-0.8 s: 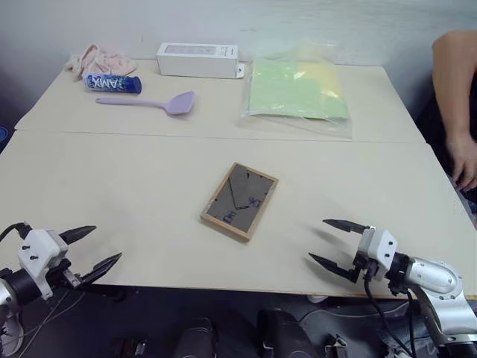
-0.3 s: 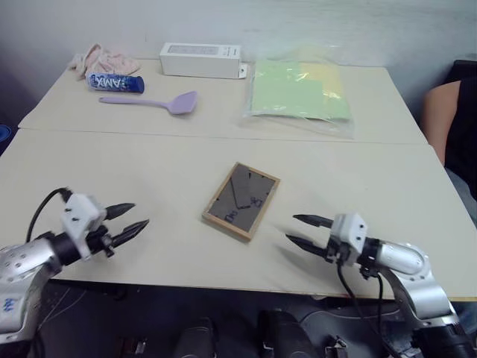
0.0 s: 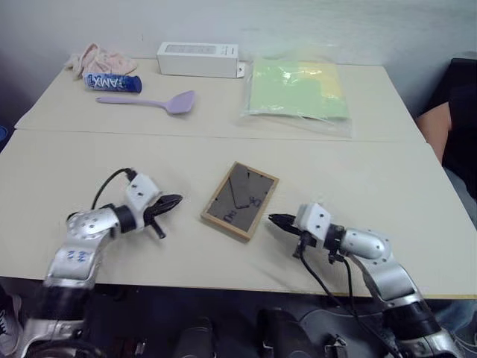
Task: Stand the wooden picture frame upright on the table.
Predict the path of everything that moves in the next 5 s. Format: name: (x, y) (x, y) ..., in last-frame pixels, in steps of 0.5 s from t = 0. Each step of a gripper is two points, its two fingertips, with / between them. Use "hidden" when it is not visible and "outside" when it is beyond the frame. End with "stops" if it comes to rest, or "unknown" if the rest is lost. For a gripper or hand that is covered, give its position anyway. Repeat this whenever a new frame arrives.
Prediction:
wooden picture frame: (241, 201) (239, 201) (239, 201) (238, 201) (239, 197) (238, 192) (237, 187) (233, 194) (233, 202) (239, 196) (247, 186)
left gripper: (182, 196)/(183, 198) (212, 217)/(212, 219) (212, 220)/(211, 222) (217, 219)/(212, 223) (238, 210)/(234, 216) (234, 211)/(231, 216) (230, 212)/(227, 217) (222, 217)/(219, 221) (222, 217)/(218, 222) (217, 210)/(215, 220) (198, 203)/(202, 222)
right gripper: (268, 216)/(268, 218) (266, 205)/(266, 207) (267, 213)/(267, 216) (267, 220)/(267, 222) (265, 219)/(265, 221) (252, 203)/(248, 220) (240, 187)/(232, 218) (263, 170)/(254, 210) (266, 170)/(258, 206) (252, 183)/(248, 203) (257, 185)/(252, 199)

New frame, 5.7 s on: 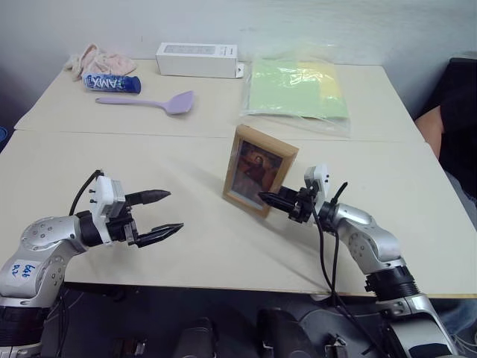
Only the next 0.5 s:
left gripper: (171, 193)/(184, 224) (150, 208)/(165, 238)
right gripper: (264, 189)/(258, 195) (299, 193)/(287, 219)

